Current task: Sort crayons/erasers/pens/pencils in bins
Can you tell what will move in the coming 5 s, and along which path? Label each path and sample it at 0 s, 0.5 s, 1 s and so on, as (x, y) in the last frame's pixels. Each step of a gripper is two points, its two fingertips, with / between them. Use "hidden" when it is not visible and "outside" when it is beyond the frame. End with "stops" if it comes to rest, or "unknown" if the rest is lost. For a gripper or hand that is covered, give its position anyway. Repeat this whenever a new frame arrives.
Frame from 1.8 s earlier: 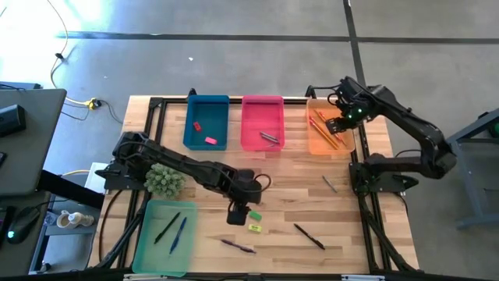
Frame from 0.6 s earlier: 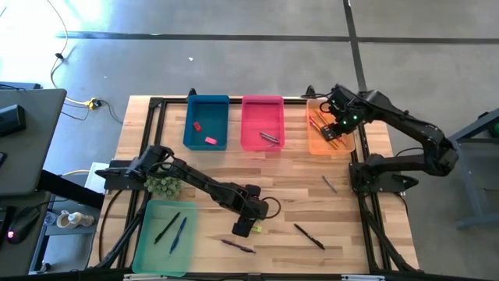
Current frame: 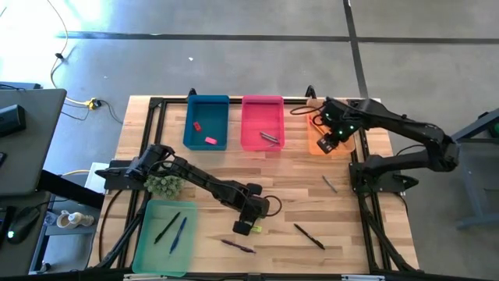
robot's left gripper: (254, 211)/(253, 214) (252, 210)/(252, 213) (253, 182)/(253, 184) (237, 148)/(237, 150) (214, 136)/(215, 138) (208, 132)/(210, 133) (206, 129)/(208, 132) (202, 124)/(208, 132) (215, 123)/(219, 131) (223, 129)/(227, 137) (224, 136)/(229, 144)
robot's right gripper: (327, 144)/(332, 141) (331, 141)/(335, 138) (332, 142)/(336, 138) (332, 142)/(336, 137) (330, 140)/(334, 136) (328, 144)/(333, 141) (324, 160)/(330, 158) (325, 163)/(331, 161) (327, 176)/(333, 173) (328, 182)/(334, 179) (328, 184)/(333, 181)

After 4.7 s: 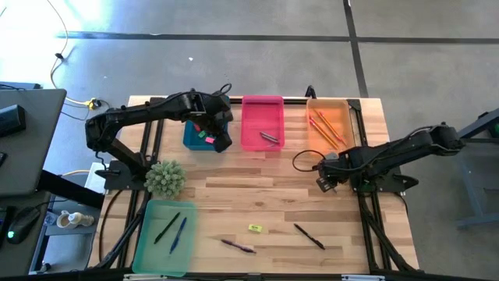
gray crayon: (330, 183) hidden hidden hidden hidden hidden hidden hidden hidden hidden (269, 140)
robot's left gripper: (224, 133)/(228, 141) (224, 136)/(229, 144) (216, 138)/(221, 147) (214, 139)/(218, 149) (218, 143)/(221, 153) (219, 143)/(221, 153) (218, 144)/(221, 153) (219, 148)/(222, 158) (224, 155)/(225, 166) (224, 164)/(224, 175) (225, 177)/(224, 189)
robot's right gripper: (328, 183)/(333, 180) (329, 184)/(334, 181) (330, 183)/(330, 183) (319, 183)/(319, 183) (292, 174)/(292, 174) (278, 149)/(278, 149) (265, 129)/(265, 128) (267, 139)/(268, 138) (267, 142)/(269, 139) (268, 140)/(272, 136) (278, 129)/(283, 124)

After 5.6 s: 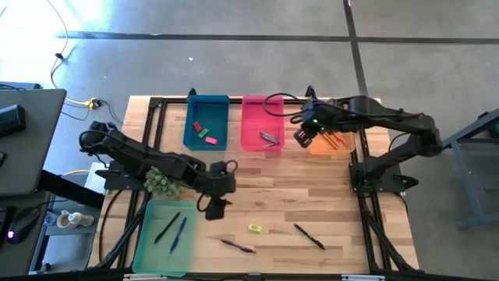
purple pen: (238, 246) (238, 246) (238, 246) (238, 246) (238, 246) (239, 244) (224, 237) (205, 218) (193, 225) (180, 232) (175, 239)
robot's left gripper: (231, 191)/(230, 203) (230, 213)/(229, 226) (227, 227)/(226, 239) (226, 235)/(225, 247) (228, 237)/(227, 243) (225, 240)/(225, 241) (211, 237)/(211, 238) (195, 224)/(196, 224) (161, 234)/(161, 234) (161, 246)/(161, 246) (160, 249)/(161, 250)
robot's right gripper: (301, 126)/(305, 121) (313, 128)/(318, 123) (313, 129)/(319, 124) (313, 129)/(319, 125) (313, 130)/(319, 125) (314, 130)/(319, 125) (315, 130)/(321, 125) (316, 130)/(321, 125) (316, 130)/(321, 126) (304, 149)/(308, 143) (282, 181)/(285, 174)

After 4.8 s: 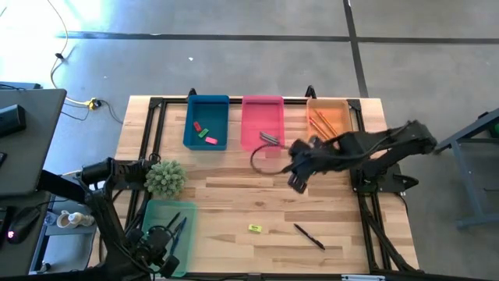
robot's left gripper: (160, 249)/(160, 249) (159, 248)/(162, 251) (156, 246)/(164, 252) (151, 226)/(159, 232) (154, 209)/(161, 216) (164, 191)/(169, 198) (167, 187)/(172, 195) (168, 186)/(173, 194) (160, 193)/(165, 202) (149, 202)/(151, 212) (158, 199)/(160, 209)
robot's right gripper: (290, 168)/(293, 162) (274, 199)/(276, 192) (269, 211)/(272, 204) (255, 219)/(259, 208) (248, 215)/(250, 205) (253, 224)/(256, 214) (255, 231)/(257, 221) (255, 235)/(256, 225) (257, 229)/(258, 223) stops

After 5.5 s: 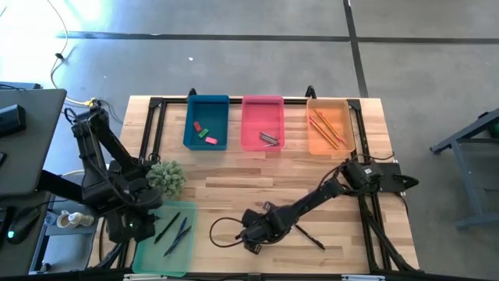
yellow eraser: hidden hidden hidden (227, 210) (221, 203) hidden hidden hidden hidden (216, 167) hidden
robot's left gripper: (157, 209)/(158, 219) (172, 212)/(174, 221) (192, 211)/(194, 219) (209, 206)/(211, 214) (219, 202)/(220, 208) (221, 196)/(224, 202) (222, 197)/(223, 199) (222, 197)/(222, 197) (215, 182)/(215, 182) (215, 158)/(215, 158) (210, 132)/(210, 133)
robot's right gripper: (253, 229)/(255, 226) (244, 228)/(245, 225) (235, 222)/(237, 218) (229, 216)/(231, 213) (224, 207)/(225, 203) (223, 200)/(224, 196) (223, 197)/(224, 193) (223, 201)/(224, 197) (231, 201)/(236, 191) (242, 184)/(246, 176) (261, 155)/(265, 146)

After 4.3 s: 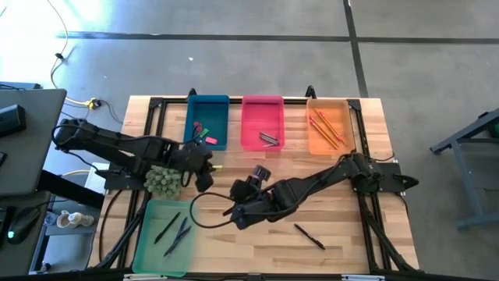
yellow eraser: (216, 167) hidden hidden hidden hidden hidden hidden (205, 130) stops
robot's left gripper: (215, 169)/(215, 170) (212, 139)/(212, 139) (208, 130)/(209, 131) (208, 129)/(210, 130) (203, 125)/(211, 130) (202, 121)/(208, 127) (205, 142)/(210, 150) (204, 165)/(207, 174) (200, 180)/(202, 190) stops
robot's right gripper: (234, 193)/(239, 184) (253, 165)/(257, 156) (266, 144)/(269, 135) (271, 134)/(274, 125) (287, 129)/(291, 121) (295, 148)/(299, 141) (299, 179)/(305, 173) (309, 209)/(315, 204) (307, 234)/(313, 229) (307, 238)/(313, 232) (309, 238)/(313, 234)

